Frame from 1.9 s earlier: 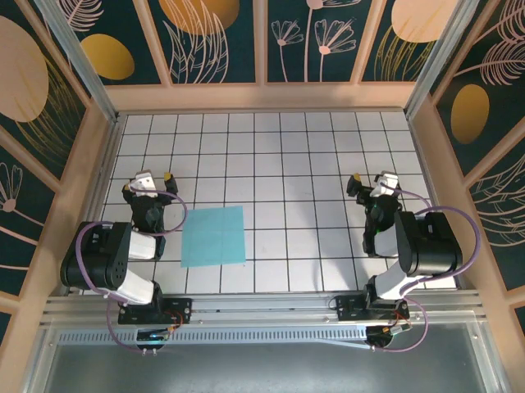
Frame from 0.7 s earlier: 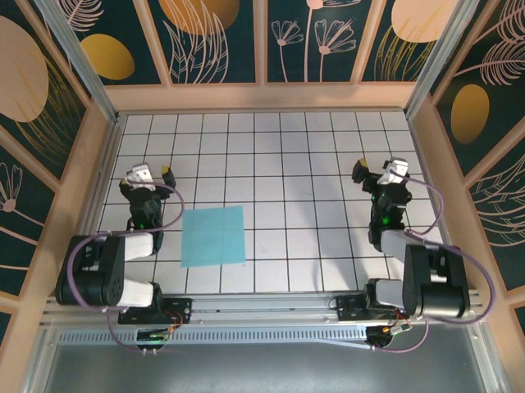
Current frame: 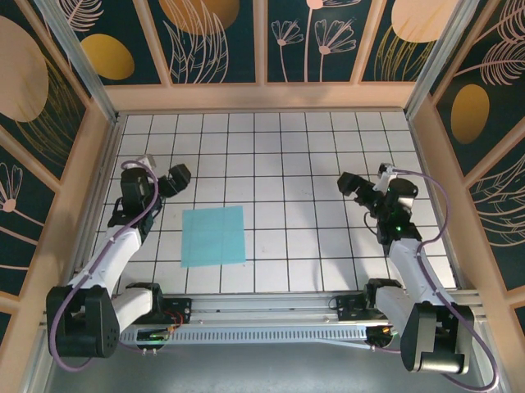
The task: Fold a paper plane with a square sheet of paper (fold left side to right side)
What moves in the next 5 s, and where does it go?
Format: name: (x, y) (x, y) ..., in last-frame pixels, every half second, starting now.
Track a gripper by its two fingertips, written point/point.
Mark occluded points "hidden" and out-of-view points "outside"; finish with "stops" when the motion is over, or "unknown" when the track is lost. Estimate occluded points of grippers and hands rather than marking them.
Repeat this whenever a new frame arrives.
light blue paper sheet: (213, 237) (213, 237) (216, 236) (229, 232) (255, 221) (266, 217) stops
robot's left gripper: (162, 180)/(183, 169) (199, 215)/(217, 203) (212, 228)/(232, 217) (228, 225)/(247, 214) (255, 214)/(275, 203) (267, 209)/(287, 198) (252, 202)/(271, 195) (249, 222)/(259, 219) (249, 226)/(256, 224) stops
robot's right gripper: (342, 175)/(362, 184) (322, 180)/(341, 189) (316, 180)/(337, 188) (319, 179)/(340, 188) (326, 179)/(348, 188) (333, 179)/(354, 188) (304, 186)/(325, 191) (277, 191)/(300, 193) (273, 194)/(296, 194) (270, 197)/(293, 195) (267, 205)/(288, 202)

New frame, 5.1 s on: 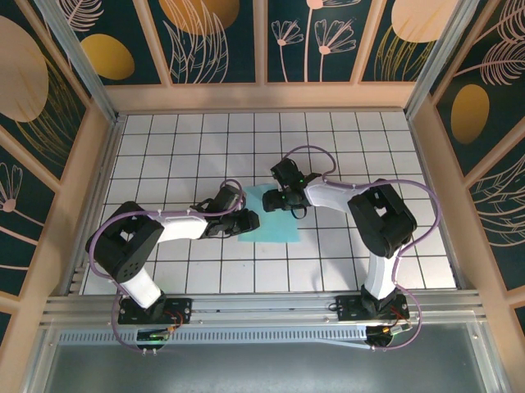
light blue paper sheet: (268, 213) (270, 213) (284, 204) (295, 192) (287, 191) (278, 190) (272, 196) (270, 213) (269, 220) stops
robot's left gripper: (251, 226)/(257, 224) (247, 222)/(257, 219) (223, 205)/(236, 198) (236, 188)/(245, 191) (245, 175)/(249, 186) (249, 179)/(251, 182) (251, 181)/(251, 181) (251, 208)/(251, 208) (249, 210)/(249, 210) (247, 212)/(251, 211) (255, 210)/(264, 207)
robot's right gripper: (269, 206)/(287, 203) (272, 210)/(282, 208) (287, 192)/(292, 193) (287, 184)/(289, 183) (278, 186)/(278, 183) (277, 182)/(277, 180) (284, 179)/(286, 176) (297, 189)/(302, 191) (296, 206)/(297, 206) (293, 218)/(293, 218) (292, 217)/(292, 217)

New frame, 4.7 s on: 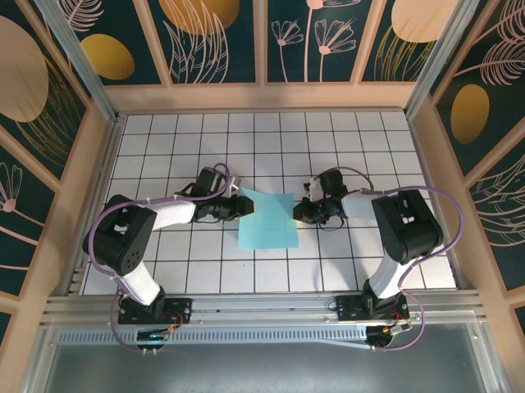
light blue paper sheet: (268, 219) (273, 218) (278, 217) stops
robot's left gripper: (248, 213)/(255, 210) (265, 205)/(273, 201) (271, 208)/(279, 205) (273, 206)/(275, 205) (274, 206)/(275, 206) (273, 205)/(274, 205) (259, 191)/(269, 188) (255, 210)/(267, 206) (258, 217)/(269, 213) (264, 217)/(273, 214) (265, 217)/(273, 215)
robot's right gripper: (292, 218)/(293, 218) (292, 217)/(292, 217) (290, 217)/(290, 217) (295, 204)/(297, 205) (287, 208)/(293, 211) (281, 213)/(281, 213) (283, 214)/(283, 214) (284, 215)/(285, 215) (286, 220)/(286, 220) stops

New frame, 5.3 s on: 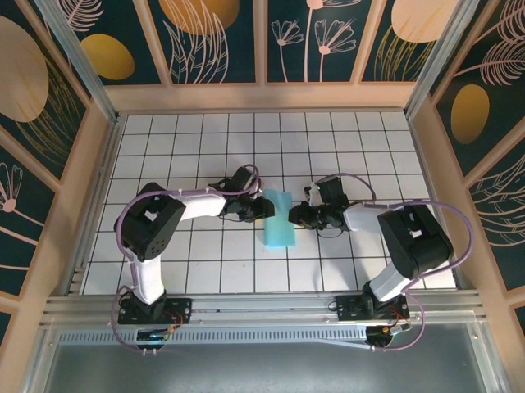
robot's left gripper: (265, 217)/(273, 215) (265, 217)/(273, 215) (265, 218)/(274, 215) (265, 218)/(274, 215) (265, 218)/(274, 215) (265, 218)/(274, 215) (265, 218)/(274, 215) (261, 215)/(275, 212) (267, 198)/(270, 197) (275, 218)/(275, 218) (271, 218)/(271, 218)
robot's right gripper: (288, 219)/(292, 221) (303, 209)/(309, 212) (303, 210)/(310, 213) (303, 211)/(309, 213) (300, 215)/(306, 218) (296, 219)/(298, 220) (288, 222)/(288, 222) stops

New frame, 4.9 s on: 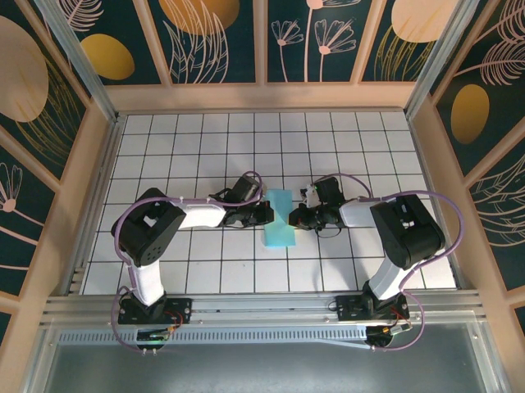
robot's left gripper: (272, 218)/(272, 218) (269, 220)/(269, 220) (258, 217)/(258, 217) (274, 219)/(274, 219) (273, 222)/(273, 222) (273, 222)/(273, 222) (273, 222)/(273, 222) (268, 227)/(268, 227) (263, 233)/(263, 233) (274, 226)/(274, 226) (275, 232)/(275, 232)
robot's right gripper: (288, 224)/(288, 224) (288, 224)/(288, 224) (288, 224)/(288, 224) (288, 224)/(288, 224) (288, 223)/(288, 223) (284, 217)/(284, 217) (275, 213)/(275, 213) stops

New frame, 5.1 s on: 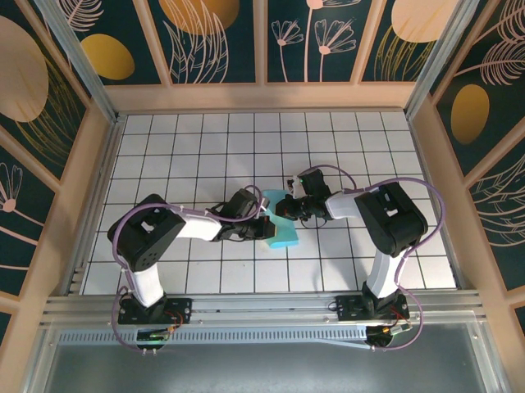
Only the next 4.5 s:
robot's left gripper: (275, 234)/(275, 234) (275, 245)/(275, 245) (272, 254)/(272, 254) (265, 222)/(265, 222) (272, 225)/(272, 225) (272, 225)/(272, 225) (272, 225)/(272, 225) (274, 217)/(274, 217) (271, 219)/(271, 219) (269, 218)/(269, 218)
robot's right gripper: (275, 214)/(275, 214) (275, 214)/(275, 214) (275, 214)/(275, 214) (275, 214)/(275, 214) (275, 214)/(275, 214) (275, 215)/(275, 215) (280, 231)/(280, 231) stops

